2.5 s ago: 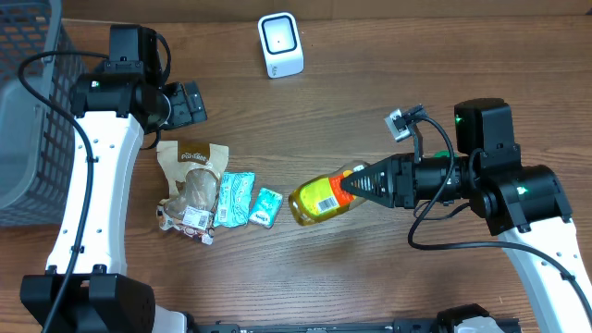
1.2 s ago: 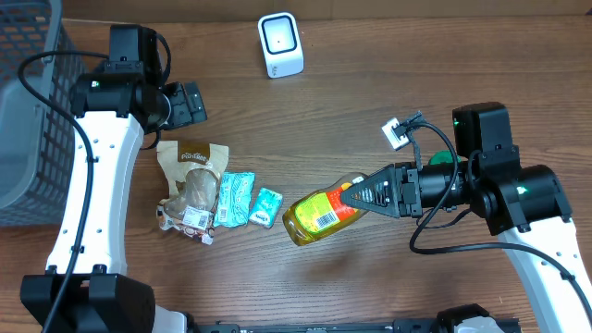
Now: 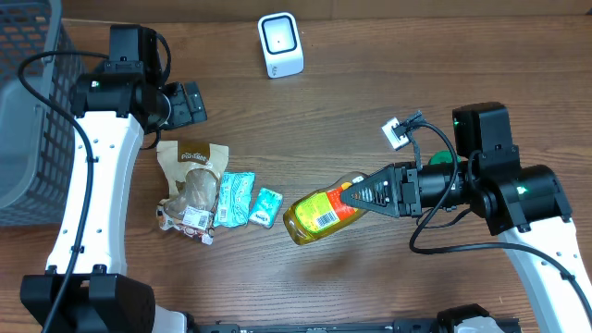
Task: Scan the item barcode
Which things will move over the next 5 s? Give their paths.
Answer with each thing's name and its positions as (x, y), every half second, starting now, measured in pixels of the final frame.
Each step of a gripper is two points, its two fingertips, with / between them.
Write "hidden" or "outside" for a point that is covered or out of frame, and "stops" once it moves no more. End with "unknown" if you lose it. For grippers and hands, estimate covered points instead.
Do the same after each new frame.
yellow liquid bottle: (328, 208) (340, 196) (354, 191) (348, 163) (339, 128) (299, 79) (268, 37) (265, 20) hidden (268, 5) (277, 3)
robot's right gripper: (345, 197)/(347, 193) (350, 186)/(357, 184) (354, 180)/(365, 180) (352, 145)/(366, 144) (336, 112)/(351, 110) (282, 72)/(296, 64) (264, 43)/(275, 34) (263, 18)/(275, 8) (264, 33)/(272, 22) (265, 24)/(268, 11) (276, 22)/(280, 9)

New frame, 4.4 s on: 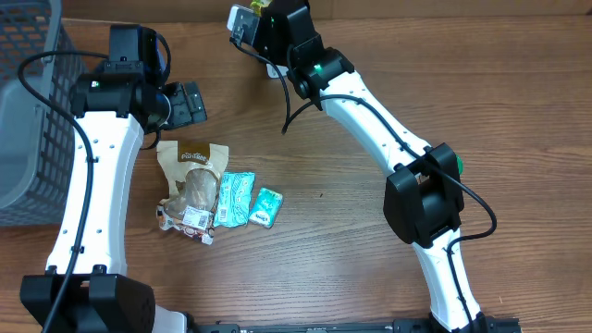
yellow liquid bottle: (265, 6) (277, 3) (278, 5) (279, 17) hidden (403, 96) (423, 106) (441, 121) (439, 130) (440, 126) (440, 123)
robot's right gripper: (263, 26)/(266, 13) (275, 19)/(279, 7) (274, 25)/(278, 12) (275, 32)/(279, 20) (276, 27)/(283, 15) (372, 48)/(387, 44) (431, 96)/(444, 98) (444, 102)/(457, 106) (439, 115)/(452, 119) (433, 112)/(458, 118) (427, 107)/(471, 119)

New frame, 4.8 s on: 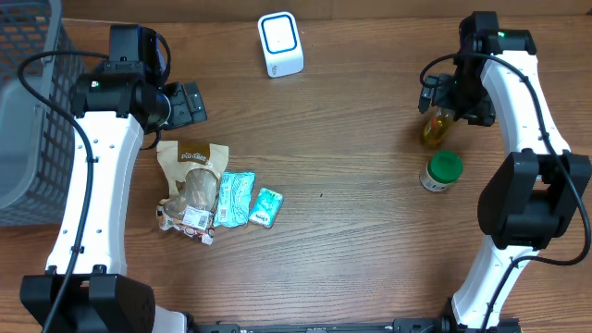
robot's right gripper: (424, 111)/(467, 122) (412, 87)/(455, 98) (332, 136)/(348, 137) (285, 191)/(322, 188) (282, 194)/(324, 191) (282, 194)/(324, 191) (281, 194)/(324, 192) (281, 194)/(324, 191) (281, 194)/(324, 191) (282, 184)/(310, 182) (285, 188)/(310, 187)

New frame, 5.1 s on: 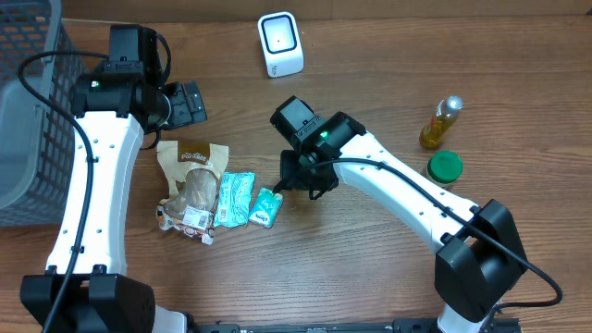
small teal tissue pack: (265, 207) (265, 207) (265, 207) (265, 207) (265, 207) (265, 207) (265, 207) (265, 207) (266, 207) (277, 206) (286, 205)
robot's right gripper: (287, 183)/(308, 184) (287, 190)/(305, 193) (268, 212)/(285, 216) (265, 211)/(279, 215) (271, 210)/(279, 213) (274, 210)/(275, 210) (274, 210)/(275, 210) (273, 209)/(277, 211) (275, 208)/(277, 209) (284, 209)/(284, 209) (297, 205)/(297, 205)

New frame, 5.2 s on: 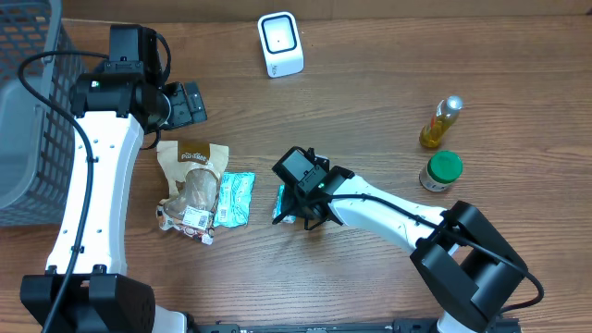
small teal tissue pack: (288, 204) (297, 202) (303, 201) (302, 201) hidden hidden hidden hidden hidden hidden hidden
robot's right gripper: (299, 205)/(299, 205) (312, 201)/(312, 201) (308, 200)/(323, 201) (295, 182)/(310, 182) (291, 192)/(298, 192) (275, 211)/(280, 210) (275, 216)/(278, 215) (287, 218)/(289, 218) (309, 223)/(314, 222) (294, 208)/(305, 201) (306, 210)/(317, 199)

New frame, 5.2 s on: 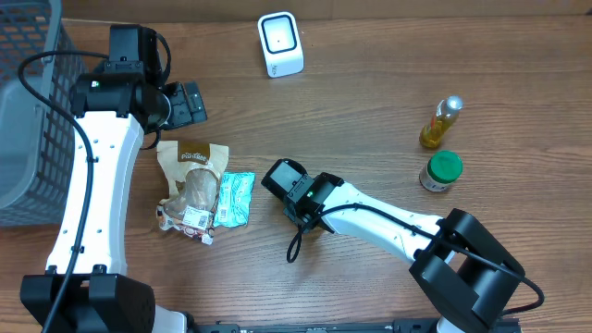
small teal tissue pack: hidden hidden hidden (296, 182) (286, 191) (288, 188) (294, 191) (298, 190) (300, 189) (302, 189) (305, 191)
robot's right gripper: (306, 208)/(316, 198) (310, 210)/(318, 203) (300, 202)/(300, 202) (297, 186)/(297, 186) (286, 194)/(286, 194) (291, 191)/(291, 191) (298, 194)/(298, 194) (300, 192)/(300, 192) (302, 192)/(302, 192) (304, 193)/(304, 193) (303, 194)/(312, 196)

